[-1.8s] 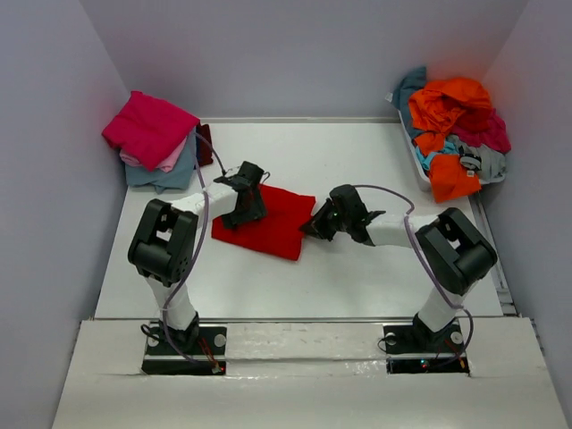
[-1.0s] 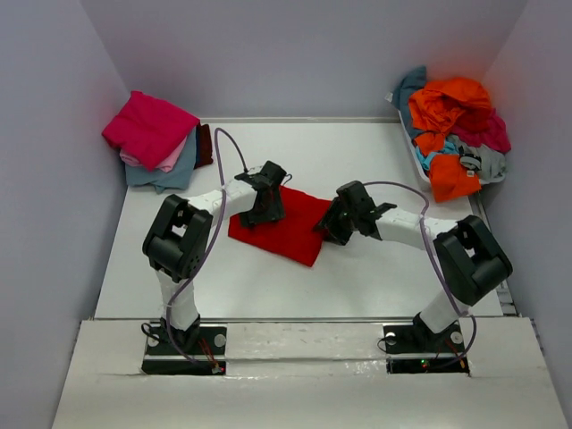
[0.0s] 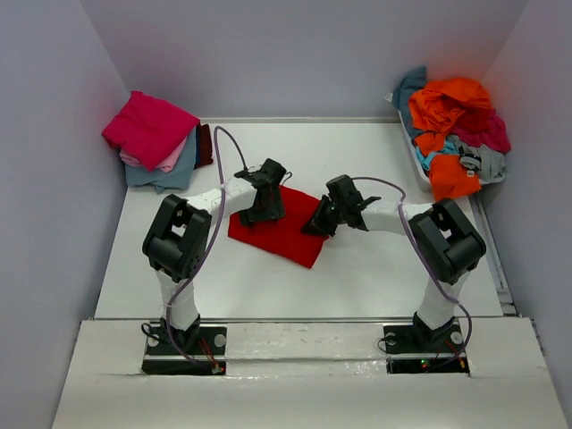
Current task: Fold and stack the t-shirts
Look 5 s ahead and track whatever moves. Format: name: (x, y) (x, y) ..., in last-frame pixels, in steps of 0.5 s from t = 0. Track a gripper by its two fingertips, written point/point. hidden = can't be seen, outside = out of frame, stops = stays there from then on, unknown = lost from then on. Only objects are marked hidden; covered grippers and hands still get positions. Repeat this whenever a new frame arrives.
folded red t-shirt: (281, 225) (277, 225) (275, 225) (275, 226) (277, 227) (280, 227) (283, 226) (287, 227) (290, 229) (290, 227) (282, 208)
left gripper: (245, 225)/(282, 216) (234, 223)/(271, 213) (224, 223)/(262, 210) (217, 224)/(253, 211) (214, 230)/(248, 215) (224, 228)/(256, 213) (236, 227)/(268, 211) (251, 226)/(275, 214) (263, 224)/(274, 221) (264, 220)/(272, 218) (258, 199)/(265, 197)
right gripper: (301, 231)/(307, 233) (301, 234)/(307, 237) (302, 236)/(308, 239) (303, 236)/(310, 239) (306, 235)/(312, 238) (307, 235)/(313, 238) (307, 235)/(314, 238) (307, 235)/(314, 238) (307, 234)/(314, 237) (318, 216)/(331, 223) (333, 206)/(352, 216)

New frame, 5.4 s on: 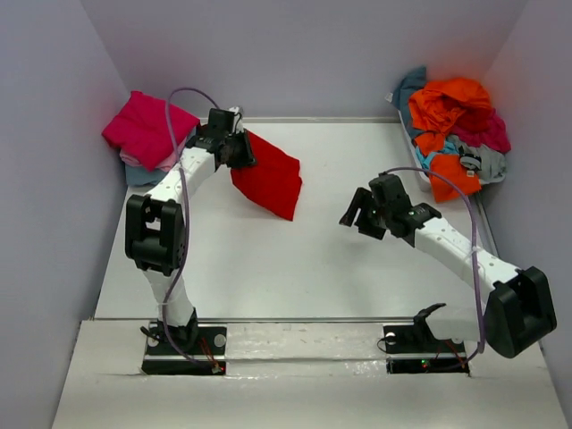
folded red t-shirt: (267, 175) (242, 144) (206, 112) (167, 110) (154, 119) (154, 122) (152, 125) (149, 129) (145, 132) stops
left gripper: (249, 165)/(256, 163) (235, 134)/(242, 130) (198, 105)/(204, 101) (145, 103)/(151, 98) (126, 114)/(131, 109) (126, 120)/(131, 116) (99, 120)/(134, 115) (70, 115)/(134, 108) (68, 103)/(137, 97) (112, 121)/(163, 119) (132, 118)/(182, 115)
right gripper: (340, 223)/(360, 232) (344, 226)/(364, 234) (345, 230)/(366, 238) (344, 234)/(364, 241) (342, 236)/(362, 243) (339, 239)/(359, 246) (337, 243)/(357, 249) (335, 246)/(354, 252) (332, 247)/(352, 253) (330, 247)/(349, 253) (330, 240)/(350, 245)

